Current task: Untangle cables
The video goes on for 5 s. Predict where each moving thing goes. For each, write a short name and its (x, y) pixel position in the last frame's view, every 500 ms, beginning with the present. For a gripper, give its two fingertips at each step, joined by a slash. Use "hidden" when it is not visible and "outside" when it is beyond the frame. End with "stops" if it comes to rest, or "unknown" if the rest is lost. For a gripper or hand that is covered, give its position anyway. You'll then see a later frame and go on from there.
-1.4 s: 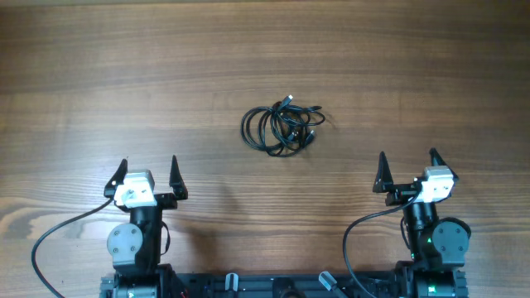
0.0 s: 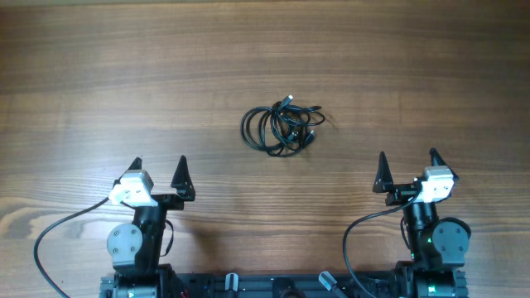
black cable with small plugs: (277, 128) (277, 128) (277, 128) (277, 128) (277, 128) (278, 128) (279, 128) (278, 132) (282, 127) (287, 113) (279, 115)
robot's left gripper: (140, 158)/(182, 157) (166, 155)/(197, 159) (159, 145)/(197, 173) (177, 137)/(209, 131) (178, 166)/(211, 148) (168, 155)/(202, 135) (246, 138)/(276, 129) (267, 132)/(267, 132) (288, 93)/(288, 93) (284, 72)/(284, 72) (272, 74)/(272, 74)
robot's right gripper: (382, 153)/(429, 150) (382, 153)/(429, 150) (382, 153)/(429, 150) (382, 153)/(429, 150) (368, 160)/(386, 150) (384, 142)/(424, 149) (333, 134)/(360, 140) (334, 139)/(363, 145) (325, 121)/(357, 128) (309, 114)/(343, 124) (286, 118)/(308, 123)

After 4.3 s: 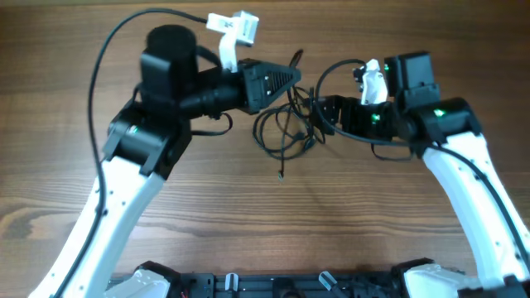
black cable with small plugs: (290, 112) (282, 114) (274, 116) (263, 120) (227, 120) (209, 127) (202, 137) (212, 145) (231, 144) (235, 149) (231, 153)
black cable with large plugs: (288, 126) (283, 131) (278, 137) (283, 131) (330, 132) (334, 132) stops
thin black cable: (295, 127) (291, 130) (287, 134) (291, 126) (341, 147) (347, 154) stops
robot's left gripper: (297, 73)/(297, 73) (276, 77)/(276, 77) (273, 64)/(273, 64) (224, 95)/(225, 95) (207, 95)/(207, 95) (186, 88)/(186, 88) (164, 107)/(164, 107) (177, 108)/(177, 107) (194, 103)/(194, 103) (202, 103)/(202, 102) (190, 97)/(196, 65)
robot's right gripper: (311, 118)/(345, 126) (304, 107)/(327, 115) (284, 119)/(305, 122) (316, 111)/(316, 111) (325, 90)/(362, 108) (291, 113)/(323, 115) (274, 115)/(303, 108) (241, 149)/(255, 120) (216, 149)/(234, 113) (226, 121)/(226, 121) (224, 116)/(225, 115)

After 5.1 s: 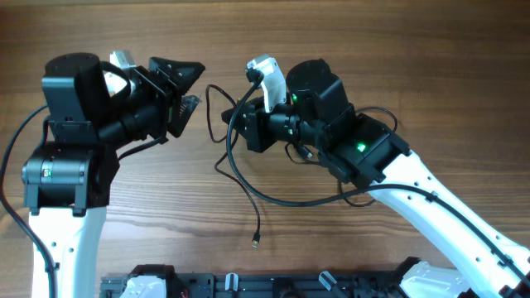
black cable with small plugs: (230, 154) (229, 153) (229, 153) (217, 137) (151, 70) (149, 45) (95, 69) (81, 78) (81, 81) (79, 89) (74, 87)
robot's left gripper: (196, 97)/(201, 67) (221, 101)/(227, 80) (226, 87)/(226, 85) (198, 80)/(198, 80) (130, 7)/(130, 7) outside (15, 35)/(34, 16) (129, 67)/(143, 56) (35, 122)/(77, 108) (42, 133)/(77, 128) (72, 129)/(74, 129)
robot's right gripper: (224, 115)/(225, 115) (223, 114)/(223, 114) (223, 116)/(223, 115) (216, 126)/(251, 112) (256, 115)/(294, 107) (257, 118)/(295, 111) (263, 121)/(303, 114) (265, 125)/(305, 119) stops

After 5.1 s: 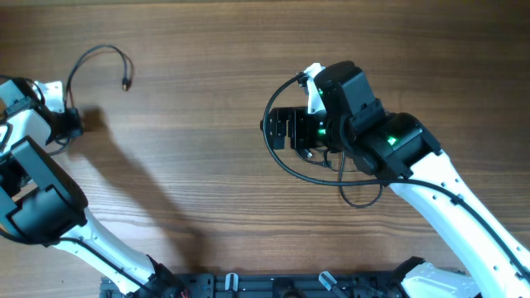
black cable with small plugs: (73, 87) (85, 18) (108, 28) (106, 47) (87, 51) (87, 54) (83, 50) (76, 44) (88, 44) (101, 52) (101, 60)
robot's left gripper: (72, 124)/(72, 124) outside outside (106, 16)/(111, 15) (47, 49)/(85, 34) (65, 96)/(82, 66) (73, 75)/(104, 68) (86, 82)/(99, 81) (130, 30)/(130, 30) (85, 50)/(123, 59) (26, 129)/(60, 107)
robot's right gripper: (263, 125)/(303, 121) (264, 129)/(305, 125) (264, 128)/(304, 124) (264, 127)/(304, 124) (266, 130)/(306, 127) (266, 132)/(307, 130) (266, 133)/(306, 131) (266, 133)/(306, 132) (265, 133)/(306, 133) (265, 133)/(306, 133) (263, 136)/(303, 136)

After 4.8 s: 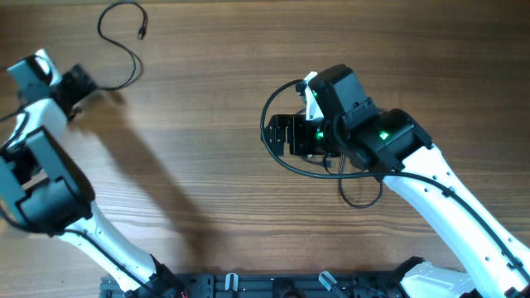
black cable with small plugs: (104, 60) (98, 61) (96, 61) (95, 58) (83, 46) (78, 50) (76, 51) (76, 51) (76, 50) (93, 45) (104, 41)
robot's left gripper: (53, 101)/(83, 81) (29, 123)/(56, 104) (45, 125)/(60, 114) (41, 106)/(41, 106) outside/(31, 26) (69, 84)/(103, 70) (91, 102)/(118, 81) (61, 91)/(82, 69) (73, 86)/(81, 77) (80, 72)/(80, 72) (61, 66)/(96, 55)
robot's right gripper: (263, 136)/(303, 136) (262, 135)/(302, 135) (262, 135)/(302, 135) (262, 135)/(302, 135) (262, 135)/(302, 136) (263, 133)/(303, 134) (265, 125)/(305, 127) stops

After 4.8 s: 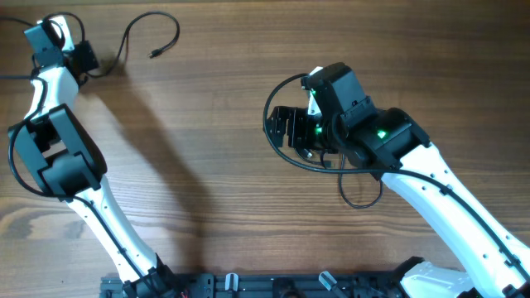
black cable with large plugs: (335, 132) (335, 132) (335, 132) (335, 132) (332, 131) (331, 127) (362, 108) (373, 85) (378, 71) (349, 70) (253, 94)
thin black cable: (349, 157) (349, 157) (349, 157) (349, 157) (349, 157) (350, 156) (356, 149) (354, 158) stops
robot's left gripper: (62, 58)/(90, 51) (50, 46)/(82, 22) (161, 91)/(191, 66) (154, 99)/(187, 75) (154, 99)/(186, 74) (164, 97)/(195, 74) (184, 95)/(218, 75) (186, 95)/(220, 76) (191, 96)/(226, 78) (192, 94)/(227, 77) (162, 84)/(183, 51)
robot's right gripper: (266, 127)/(306, 131) (307, 114)/(347, 126) (326, 125)/(361, 132) (293, 143)/(316, 140) (299, 141)/(310, 139) (294, 102)/(295, 102) (385, 38)/(386, 38) outside outside (360, 1)/(360, 1) (243, 77)/(243, 77)

